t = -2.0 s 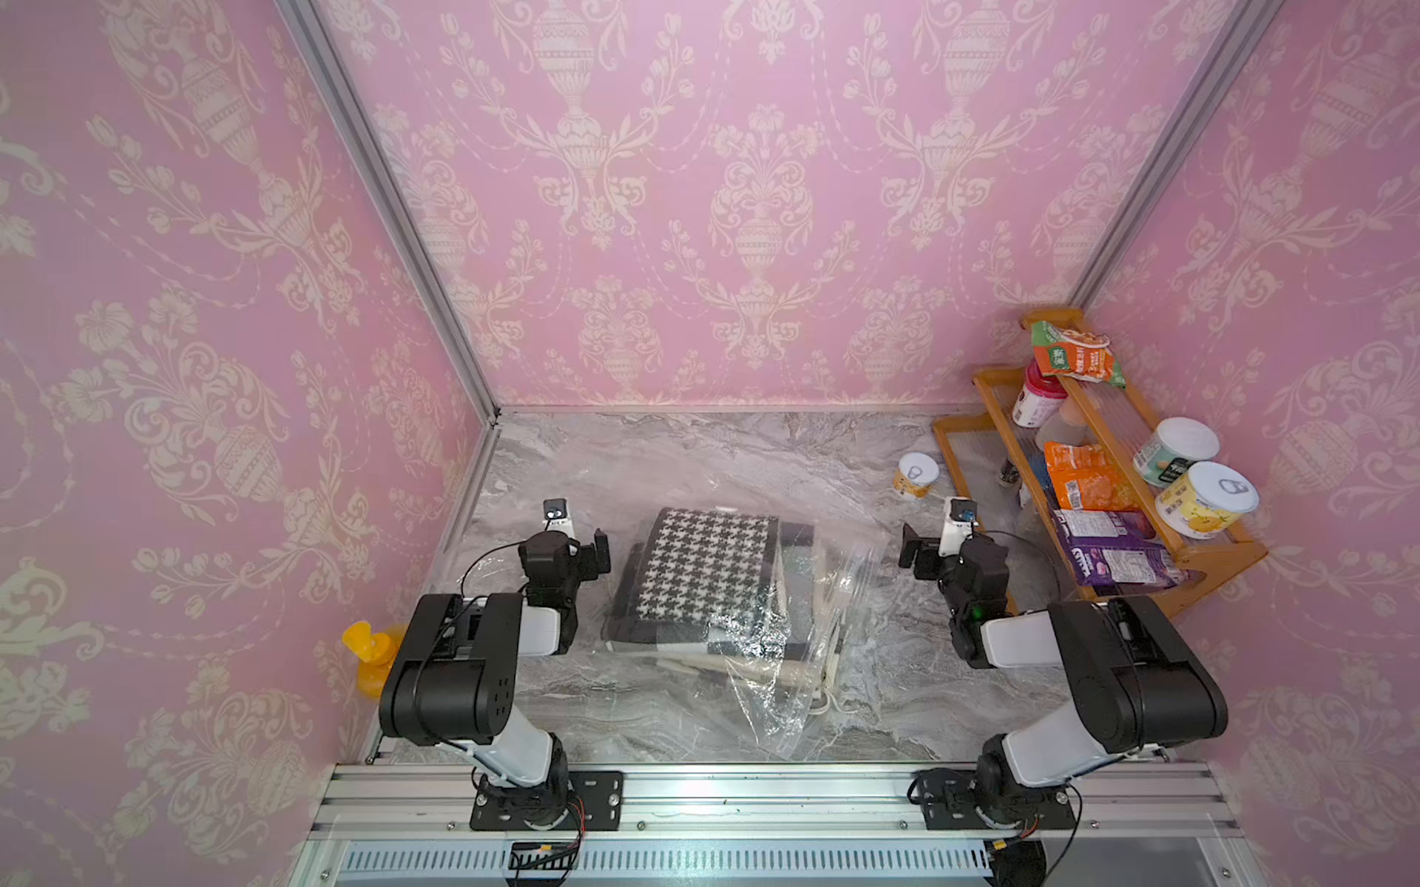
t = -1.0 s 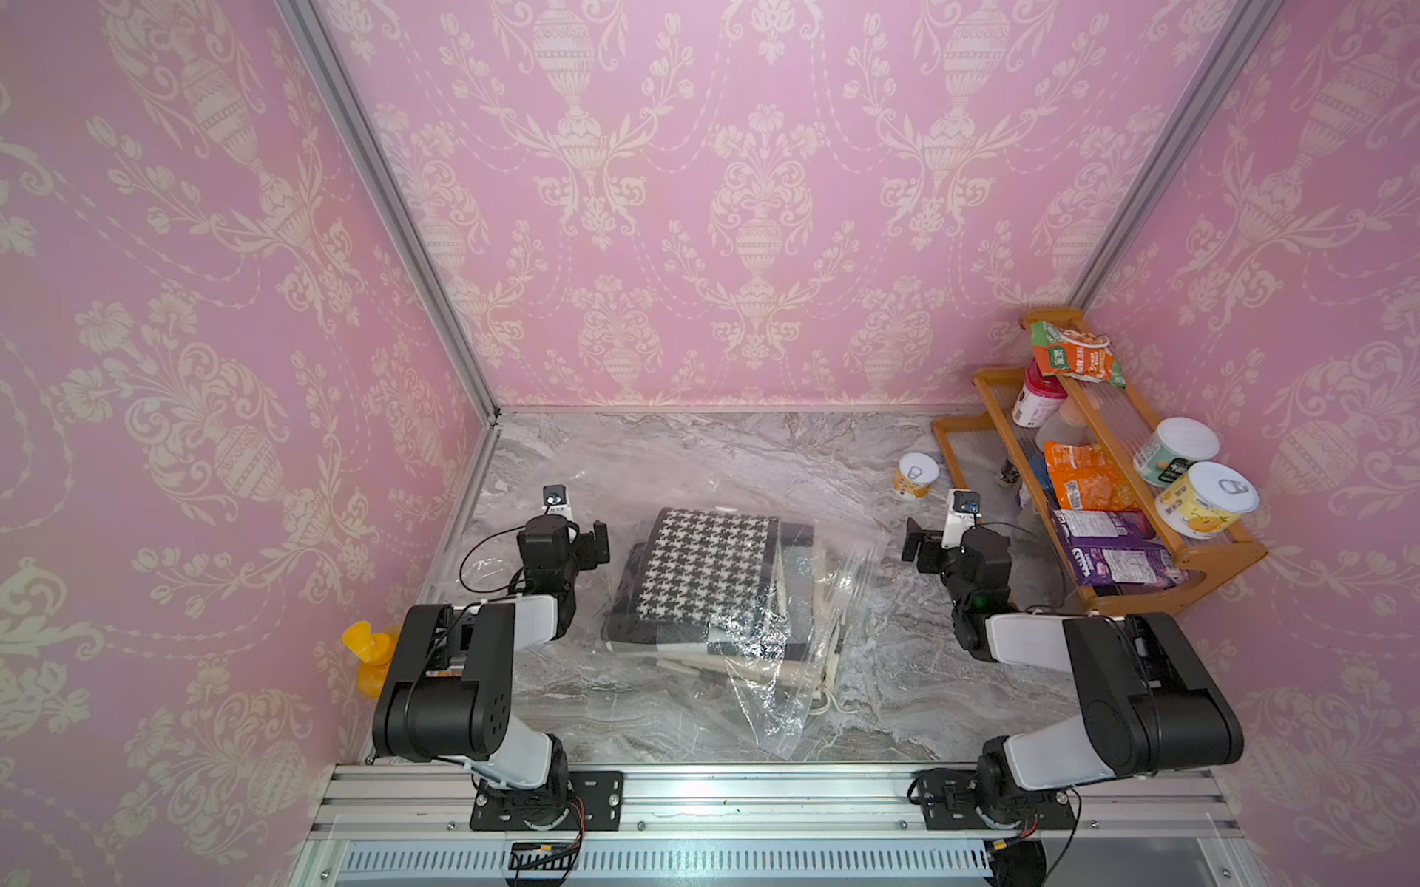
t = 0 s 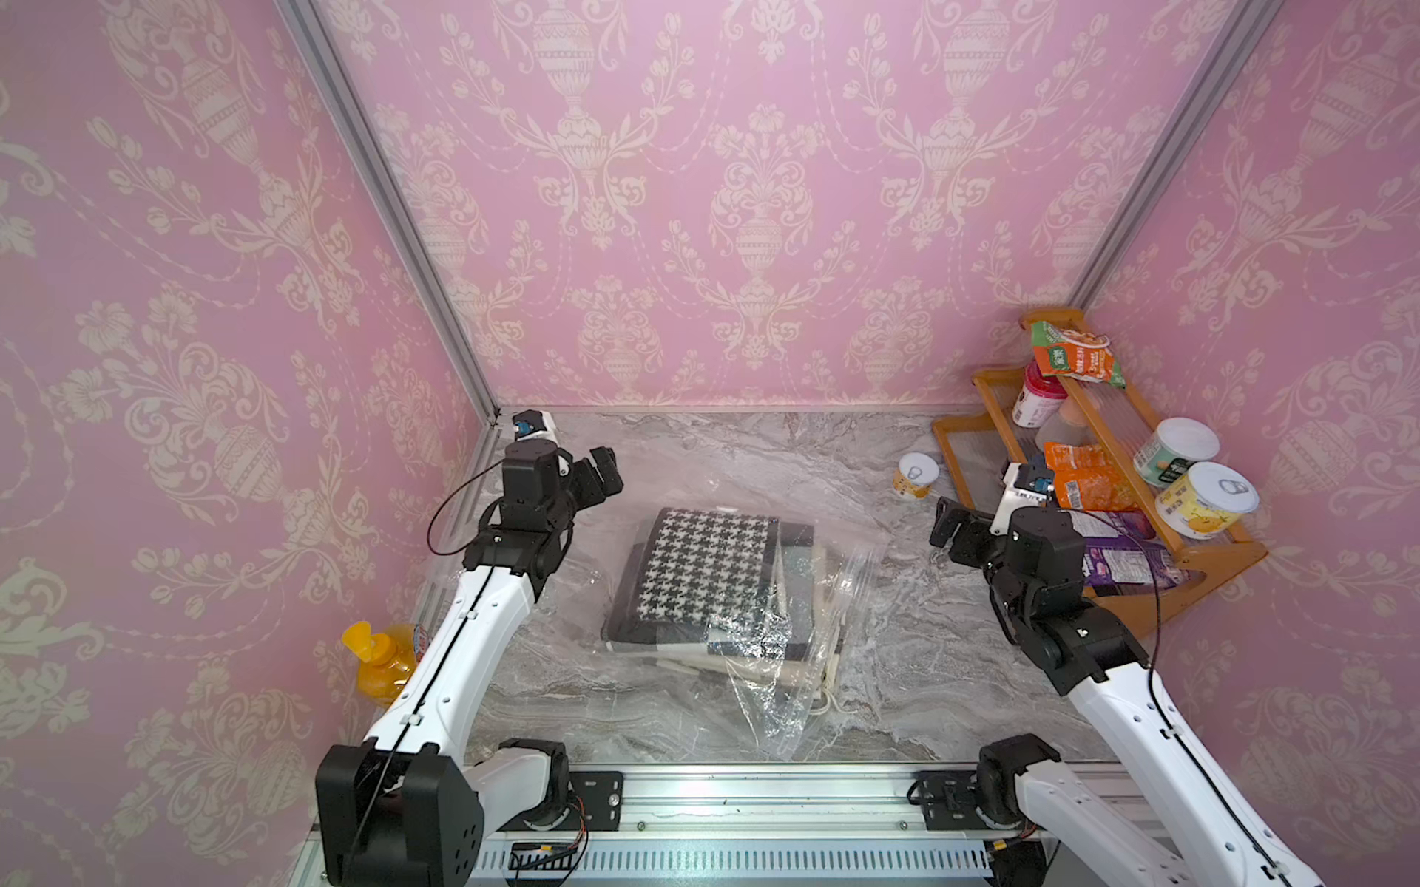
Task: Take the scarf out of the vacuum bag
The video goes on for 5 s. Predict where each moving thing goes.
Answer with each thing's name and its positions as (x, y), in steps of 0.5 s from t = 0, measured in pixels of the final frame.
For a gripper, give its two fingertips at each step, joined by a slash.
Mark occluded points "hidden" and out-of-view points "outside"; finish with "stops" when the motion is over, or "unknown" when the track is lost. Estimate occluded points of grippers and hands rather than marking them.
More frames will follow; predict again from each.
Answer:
clear plastic vacuum bag: (661, 603) (661, 603) (661, 603) (661, 603) (660, 603) (656, 600) (649, 593) (643, 588) stops
robot's left gripper: (555, 473)/(609, 453) (668, 506)/(726, 517) (768, 574)/(824, 622) (831, 591)/(871, 646) (821, 595)/(840, 631) (820, 595)/(820, 596) (799, 562)/(800, 563) (771, 564)/(772, 565) (768, 565)/(770, 566) stops
robot's right gripper: (941, 499)/(1004, 514) (901, 570)/(950, 593) (901, 589)/(944, 620) (904, 585)/(942, 618) (903, 596)/(938, 630) (897, 595)/(922, 624) (856, 609)/(868, 628) (800, 604)/(813, 615) (778, 604)/(793, 614) (749, 594)/(766, 604) (738, 591)/(739, 592)

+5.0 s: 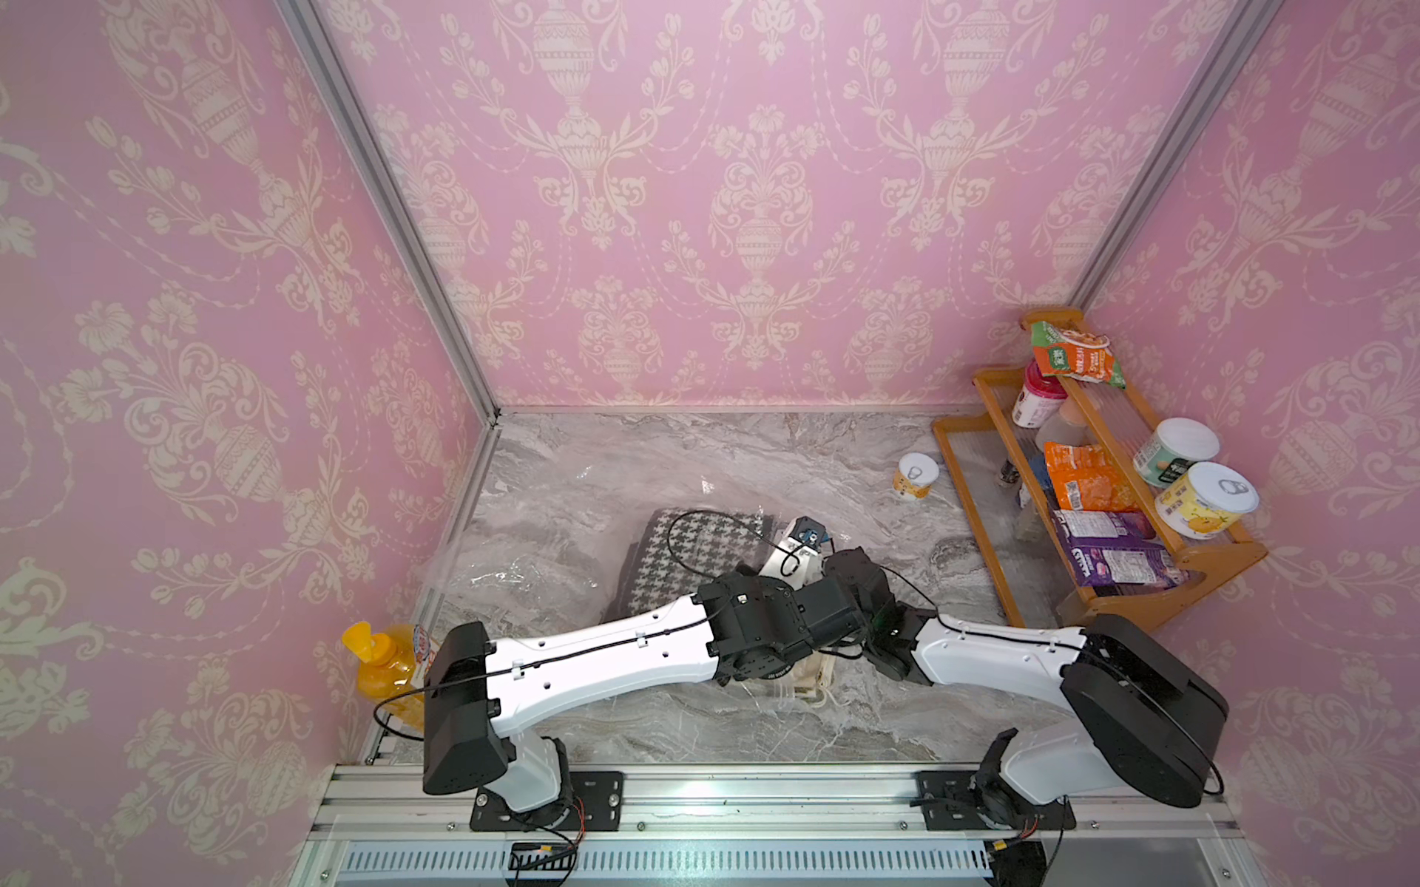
black and white houndstooth scarf: (701, 570) (721, 574) (740, 577) (748, 579) (748, 579) (765, 582) (823, 592) (865, 592) (899, 597) (919, 595) (938, 588)
robot's left gripper: (762, 573)/(763, 574) (756, 566)/(758, 567) (761, 559)/(762, 560) (761, 564)/(763, 564) (760, 565)/(762, 565) (755, 560)/(757, 561) (749, 555)/(750, 556) (743, 554)/(744, 555) (733, 552)/(735, 552) (723, 549)/(724, 549) (694, 540)/(696, 541)
robot's right gripper: (738, 592)/(739, 593) (769, 591)/(771, 592) (805, 610)/(812, 613) (788, 600)/(803, 608) (784, 598)/(798, 606) (805, 599)/(806, 600) (874, 603)/(877, 604) (931, 604)/(934, 605) (959, 598)/(963, 598) (969, 591)/(972, 591) (983, 559)/(986, 559)

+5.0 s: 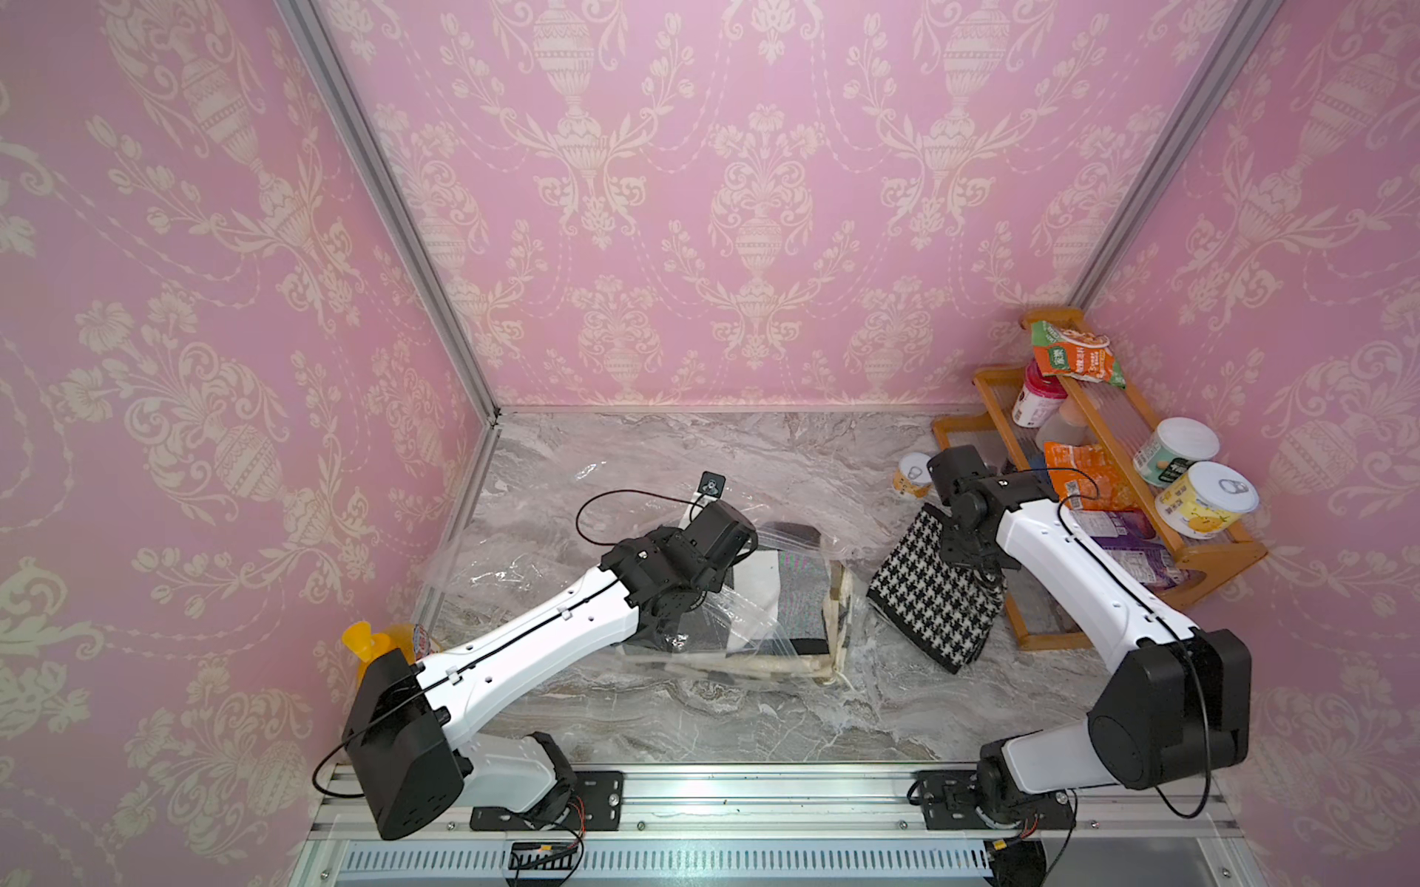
black and white houndstooth scarf: (938, 588) (892, 528) (812, 483) (819, 459) stops
grey and black checked scarf: (725, 588) (697, 583) stops
beige scarf: (734, 605) (701, 599) stops
robot's left gripper: (693, 540)/(695, 540) (660, 531)/(662, 531) (661, 534)/(662, 534) (678, 541)/(680, 541) (701, 546)/(702, 546) (701, 545)/(702, 546) (708, 560)/(710, 560) (718, 584)/(719, 584) (710, 572)/(711, 572) stops
robot's right gripper: (982, 557)/(985, 557) (932, 505)/(935, 505) (856, 479)/(858, 480) (856, 455)/(863, 460) (856, 451)/(902, 471) (843, 529)/(898, 538) (816, 600)/(850, 612) (775, 636)/(795, 651) (753, 640)/(773, 662) (744, 622)/(760, 641) (737, 624)/(754, 645)

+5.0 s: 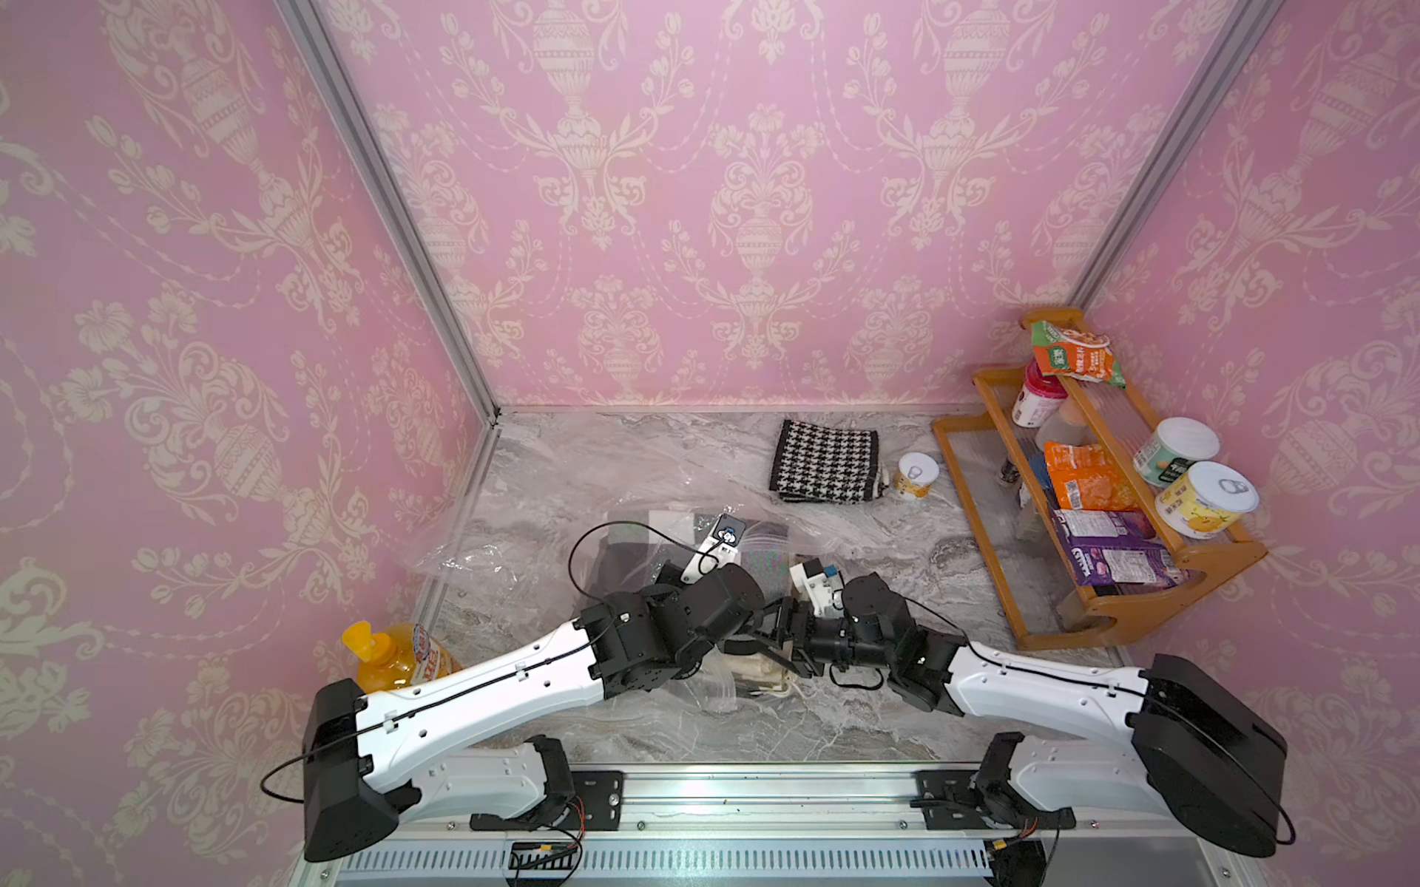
grey and black checked scarf: (688, 581) (688, 581) (688, 577) (688, 580) (689, 576) (694, 575) (697, 578) (697, 581) (703, 585) (737, 606) (769, 616)
robot's right gripper: (737, 624)/(754, 645) (737, 618)/(748, 633) (732, 599)/(744, 616) (733, 608)/(748, 629) (744, 603)/(745, 603) (750, 580)/(753, 583) (750, 599)/(769, 617) (762, 590)/(778, 605) (766, 592)/(767, 593) (799, 609)/(802, 610) (859, 627)/(862, 627)

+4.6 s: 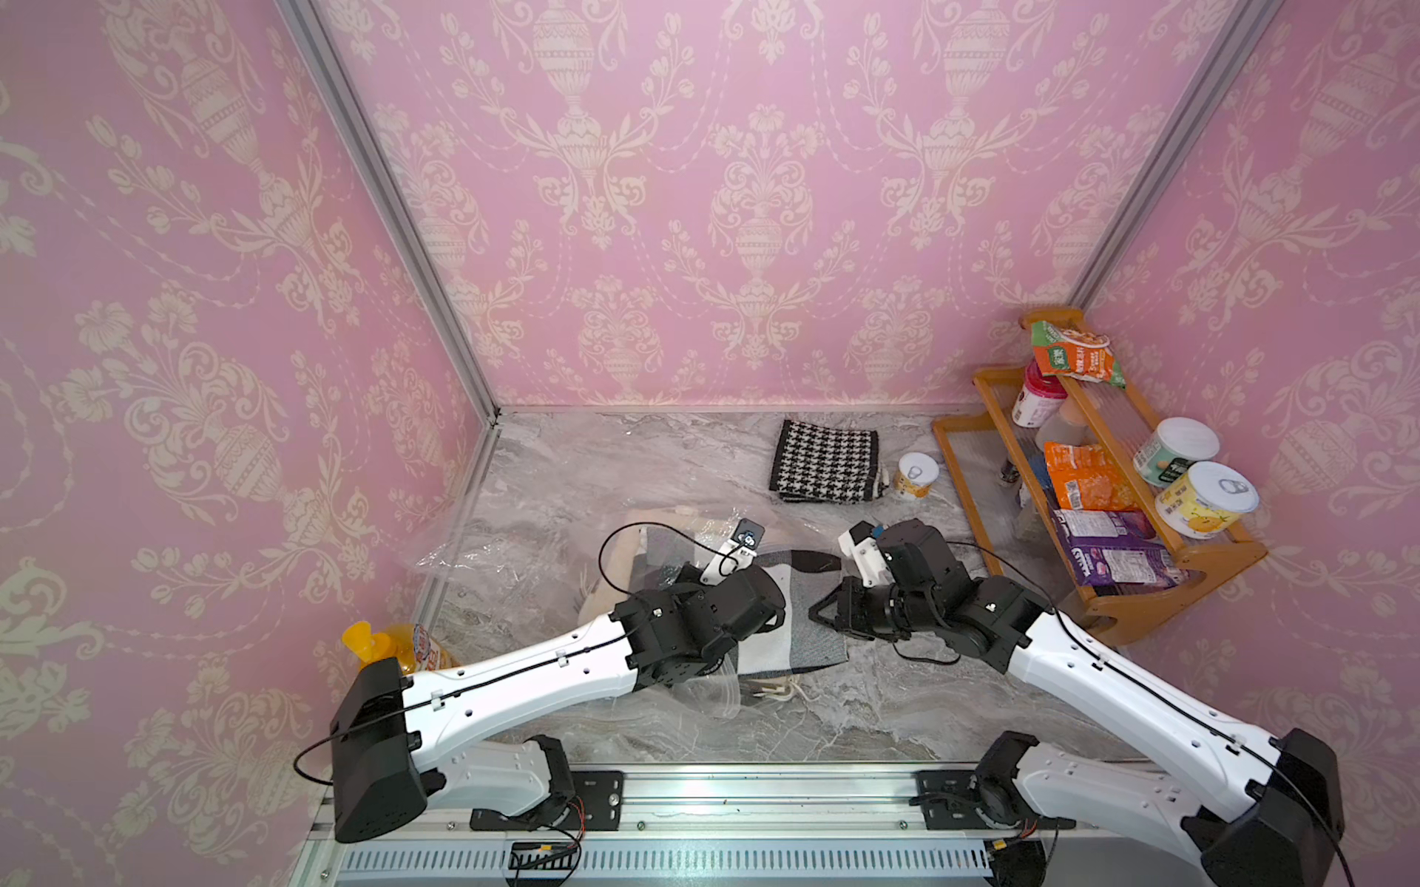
clear plastic vacuum bag: (612, 594) (612, 593) (612, 592) (612, 589) (603, 583) (592, 576) stops
grey and black checked scarf: (743, 610) (775, 618) (807, 625) (834, 616) (860, 612) (875, 609) (894, 599) (899, 601) (898, 601) (896, 597) (883, 565)
beige scarf: (692, 603) (692, 602) (692, 601) (692, 598) (689, 594) (676, 583) stops
robot's left gripper: (719, 570)/(721, 571) (725, 569)/(727, 569) (724, 561)/(726, 562) (714, 550)/(715, 551) (676, 535)/(677, 535) (637, 517)/(638, 517) stops
robot's right gripper: (811, 614)/(813, 615) (868, 627)/(871, 627) (896, 619)/(899, 619) (914, 603)/(918, 602) (941, 586)/(944, 586) (941, 567)/(944, 568) (961, 561)/(973, 566) (901, 547)/(958, 550) (873, 591)/(919, 572) (860, 597)/(907, 582) (839, 547)/(888, 547)

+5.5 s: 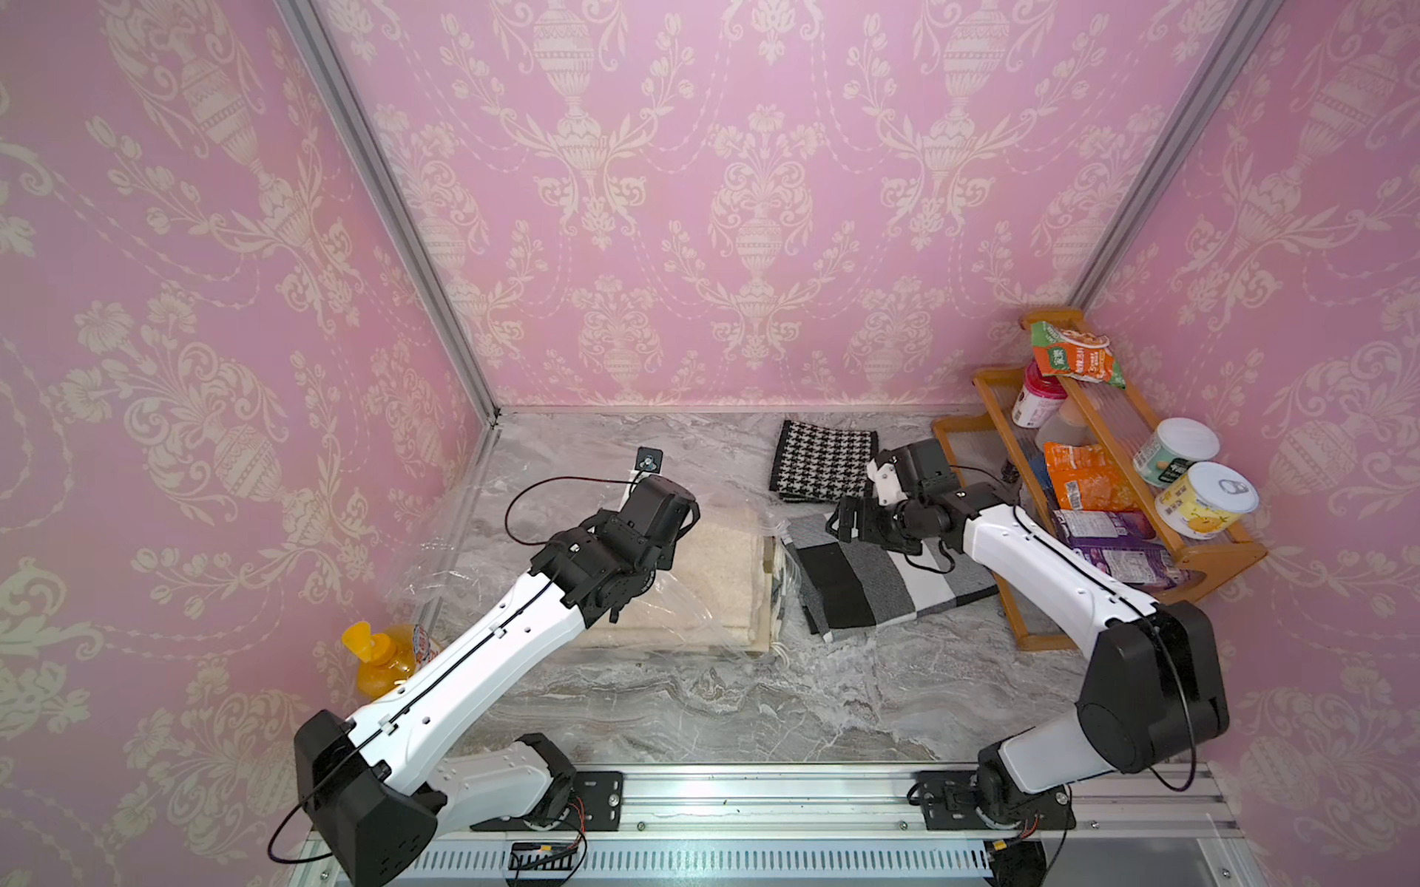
robot's left gripper: (639, 518)/(641, 519) (678, 533)/(679, 533) (692, 540)/(693, 541) stops
robot's right gripper: (827, 528)/(875, 537) (756, 571)/(783, 586) (733, 583)/(754, 602) (739, 588)/(766, 608) (736, 595)/(764, 616) (722, 596)/(749, 615) (712, 596)/(738, 618) (705, 577)/(727, 598) (714, 581)/(730, 602) (716, 581)/(717, 582) (732, 593)/(734, 593)

